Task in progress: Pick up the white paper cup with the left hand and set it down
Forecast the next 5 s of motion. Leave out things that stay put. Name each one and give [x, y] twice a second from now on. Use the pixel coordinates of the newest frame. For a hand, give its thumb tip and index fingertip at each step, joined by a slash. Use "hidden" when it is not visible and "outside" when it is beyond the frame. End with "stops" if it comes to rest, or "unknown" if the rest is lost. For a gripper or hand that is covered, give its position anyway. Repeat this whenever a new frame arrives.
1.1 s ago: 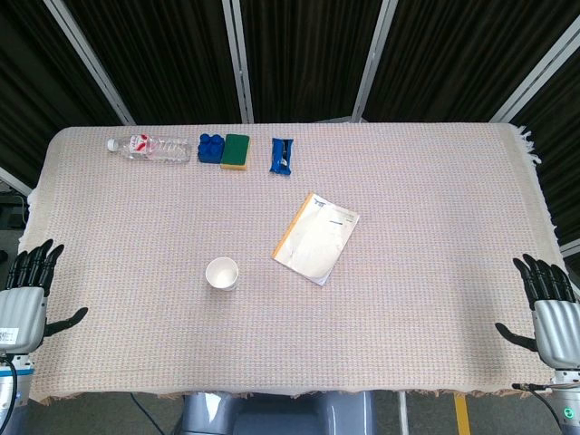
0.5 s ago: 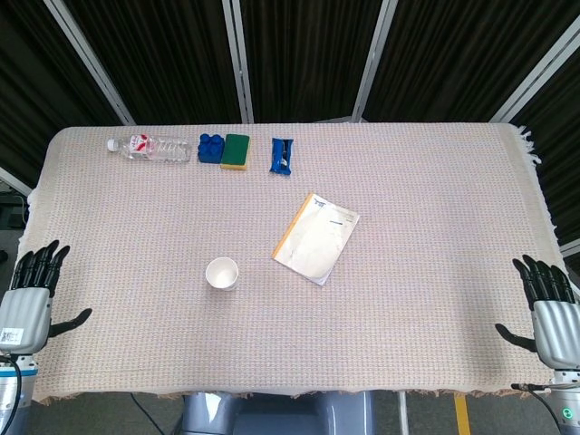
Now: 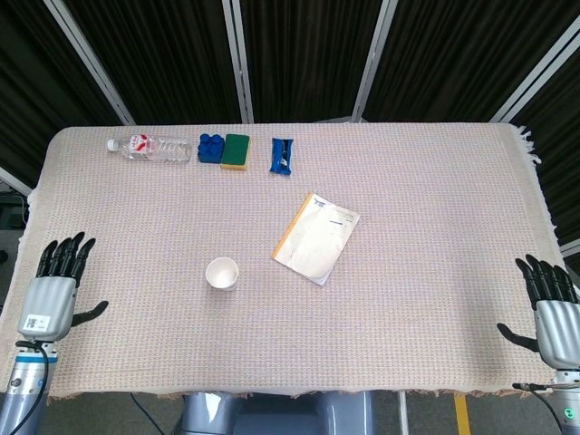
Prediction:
white paper cup: [222, 274] [222, 274] [223, 274] [225, 274] [231, 274] [227, 272] [211, 271] [204, 271] [200, 270] [199, 273] [218, 268]
left robot hand: [107, 303]/[94, 239] [157, 286]/[159, 228] [191, 287]/[198, 238] [221, 289]/[228, 250] [228, 285]/[232, 256] [225, 286]/[228, 254] [209, 287]/[213, 250] [207, 286]/[213, 251] [210, 284]/[217, 253] [208, 287]/[214, 258] [227, 283]/[229, 256]

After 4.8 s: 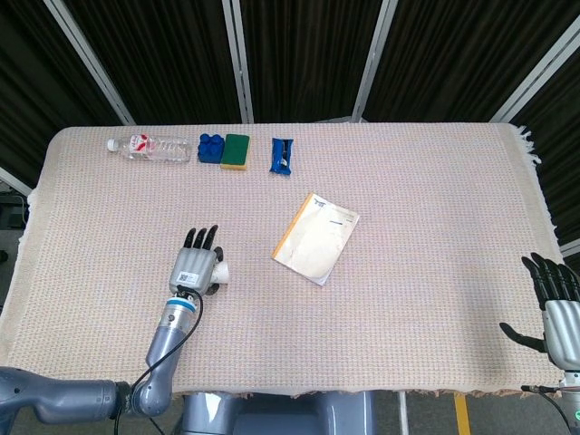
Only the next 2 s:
white paper cup: [208, 271] [234, 265] [235, 277] [217, 274] [216, 271]
left robot hand: [217, 285]/[220, 259] [242, 278]/[242, 251] [243, 289]/[244, 265] [220, 289]/[219, 256] [206, 290]/[203, 237]

